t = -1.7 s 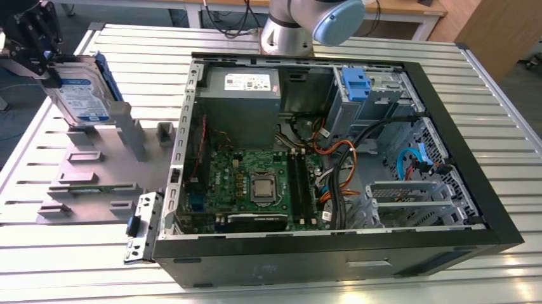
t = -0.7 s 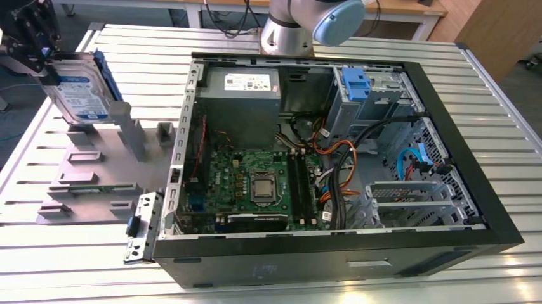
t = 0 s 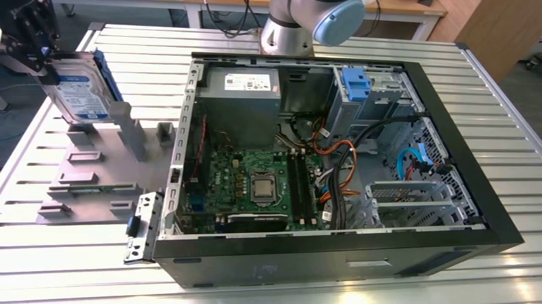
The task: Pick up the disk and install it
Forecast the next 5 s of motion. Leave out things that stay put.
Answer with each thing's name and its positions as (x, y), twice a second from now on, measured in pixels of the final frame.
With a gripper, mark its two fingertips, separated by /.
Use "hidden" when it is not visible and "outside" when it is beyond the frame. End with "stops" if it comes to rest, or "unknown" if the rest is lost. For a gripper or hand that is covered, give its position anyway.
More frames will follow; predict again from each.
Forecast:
hard disk in blue caddy: (80, 88) (80, 87) (80, 87) (77, 81) (73, 75) (71, 71) stops
gripper: (69, 88)/(64, 99) (69, 87)/(64, 99) (69, 87)/(63, 98) (68, 86)/(63, 98) (61, 75)/(55, 86) (57, 68)/(51, 80) stops

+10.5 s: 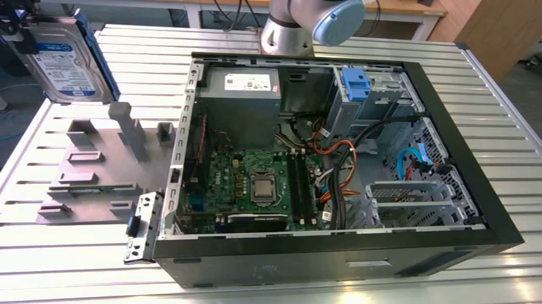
hard disk in blue caddy: (65, 61) (65, 60) (64, 57) (63, 57) (63, 56) (62, 55) (62, 54) stops
gripper: (51, 59)/(44, 70) (49, 56)/(43, 67) (49, 56)/(42, 67) (49, 55)/(42, 66) (48, 54)/(41, 66) (48, 54)/(41, 65) (47, 53)/(40, 64) (46, 51)/(39, 62) stops

